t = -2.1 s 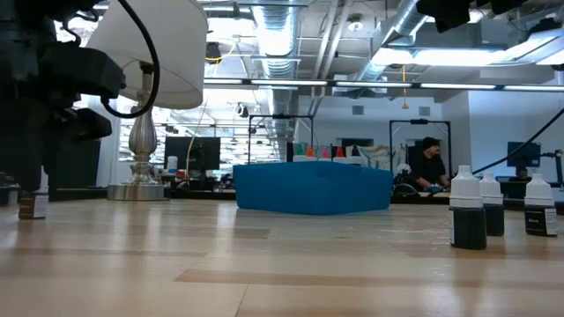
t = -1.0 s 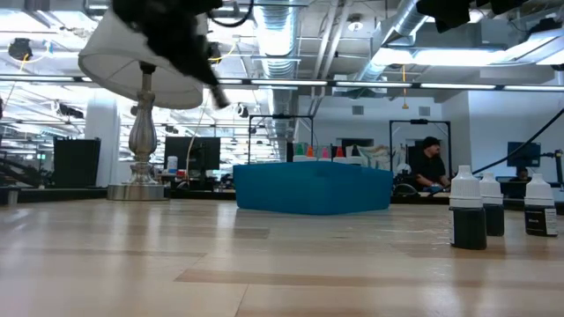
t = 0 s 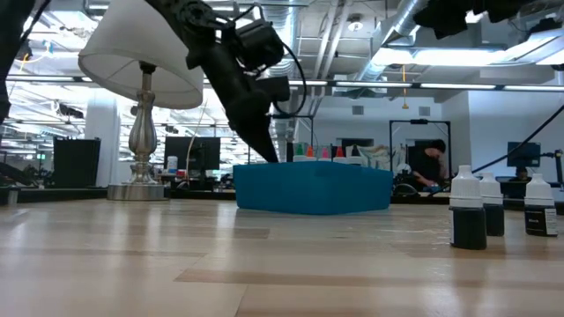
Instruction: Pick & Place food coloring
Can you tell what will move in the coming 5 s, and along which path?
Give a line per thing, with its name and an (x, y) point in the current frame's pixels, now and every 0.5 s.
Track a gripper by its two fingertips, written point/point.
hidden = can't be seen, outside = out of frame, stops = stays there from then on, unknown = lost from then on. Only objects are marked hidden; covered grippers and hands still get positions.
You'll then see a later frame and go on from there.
robot's left gripper: (275, 163)/(275, 163) (265, 174)/(266, 174) (260, 184)/(260, 184) (261, 183)/(261, 184) (265, 173)/(265, 173) (272, 139)/(271, 137) (258, 73)/(252, 67) (263, 41)/(252, 32) (265, 22)/(251, 12) (262, 26)/(249, 17) (262, 27)/(248, 18)
robot's right gripper: (447, 4)/(417, 21) (429, 30)/(405, 43) (422, 36)/(400, 48) (423, 36)/(400, 48) (423, 37)/(400, 48) (435, 60)/(413, 73) (501, 69)/(467, 90) outside/(527, 105) outside/(554, 144) outside outside

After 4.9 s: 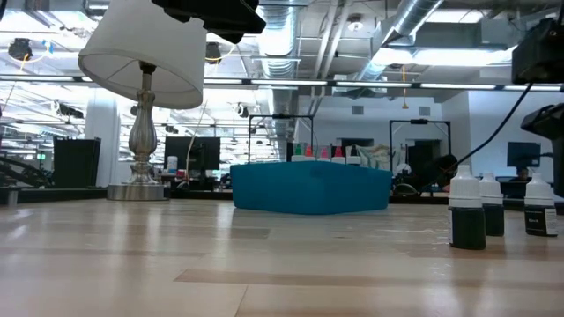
white-capped food coloring bottle: hidden hidden hidden hidden hidden hidden (562, 207) (562, 206) (559, 204) (524, 175) (465, 141)
robot's left gripper: (262, 27)/(248, 18) (262, 27)/(248, 19) (262, 28)/(248, 19) (261, 29)/(247, 21) (259, 31)/(246, 22) (259, 31)/(246, 22) (259, 31)/(245, 23) (258, 33)/(244, 25) (253, 79)/(248, 80) (241, 91)/(236, 94) (233, 97)/(228, 100)
robot's right gripper: outside outside outside outside outside outside outside outside outside/(558, 196) (526, 165)/(520, 165) (467, 133)/(463, 134)

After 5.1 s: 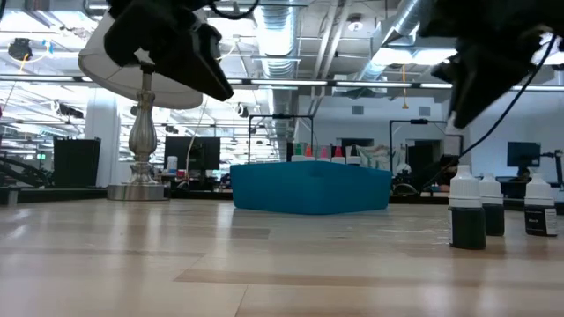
white-capped food coloring bottle: (453, 135) (374, 111) (316, 117) (288, 151) hidden hidden hidden hidden hidden hidden hidden
robot's left gripper: (231, 96)/(226, 99) (190, 53)/(186, 50) (182, 52)/(178, 49) stops
robot's right gripper: (457, 126)/(453, 127) (378, 99)/(376, 100) (321, 106)/(320, 107) (286, 141)/(286, 141) (273, 160)/(274, 160) (271, 172)/(272, 172) stops

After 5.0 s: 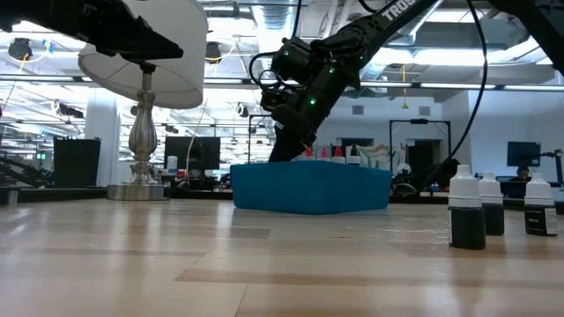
robot's left gripper: (183, 52)/(178, 49) (183, 52)/(178, 49) (183, 52)/(178, 49) (183, 52)/(178, 49) (182, 55)/(177, 52) (179, 62)/(175, 60) (178, 64)/(174, 60) (171, 52)/(161, 45) (128, 31)/(107, 11) (32, 67)/outside outside
robot's right gripper: (268, 169)/(269, 169) (271, 177)/(272, 177) (271, 178)/(272, 178) (270, 177)/(271, 177) (261, 149)/(263, 150) (314, 99)/(312, 104) (408, 70)/(401, 79) (476, 92)/(462, 99) (468, 68)/(456, 72) (465, 65)/(454, 68) (463, 60)/(452, 64)

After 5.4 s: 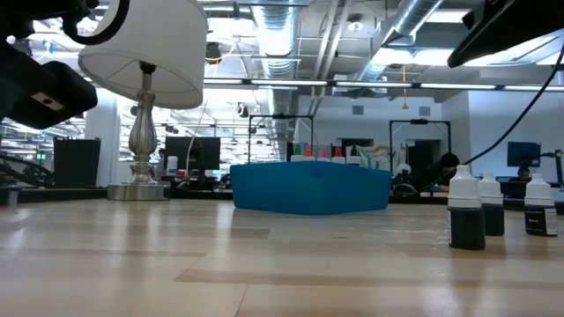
white-capped food coloring bottle: hidden hidden hidden hidden hidden (1, 191) (141, 155) (242, 132) (282, 126) (285, 160) hidden
robot's left gripper: outside outside outside outside outside outside (147, 155)/(138, 151) (276, 107)/(275, 105) (283, 116)/(284, 115) (285, 153)/(286, 153) (281, 175)/(282, 175)

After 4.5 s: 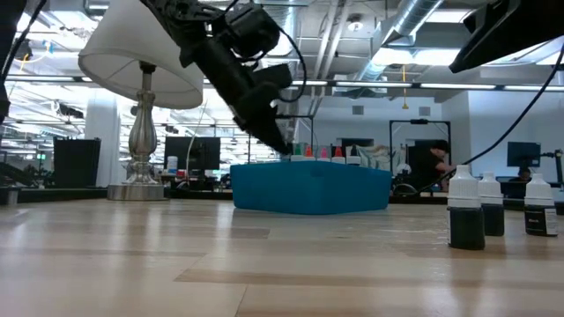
robot's left gripper: (285, 153)/(286, 153) (281, 175)/(282, 175) (280, 176)/(280, 176) (279, 175)/(280, 176) (279, 175)/(280, 176) (279, 175)/(280, 176) (279, 175)/(281, 176) (287, 150)/(290, 151) (273, 61)/(270, 57) (247, 71)/(239, 65) (256, 60)/(250, 54)
robot's right gripper: (466, 67)/(455, 70) (466, 67)/(455, 71) (466, 67)/(455, 70) (466, 67)/(455, 70) (466, 67)/(455, 70) (466, 67)/(455, 70) (466, 67)/(455, 70) (466, 67)/(455, 70) (476, 72)/(465, 78) (529, 114)/(511, 121) (546, 122)/(525, 132)

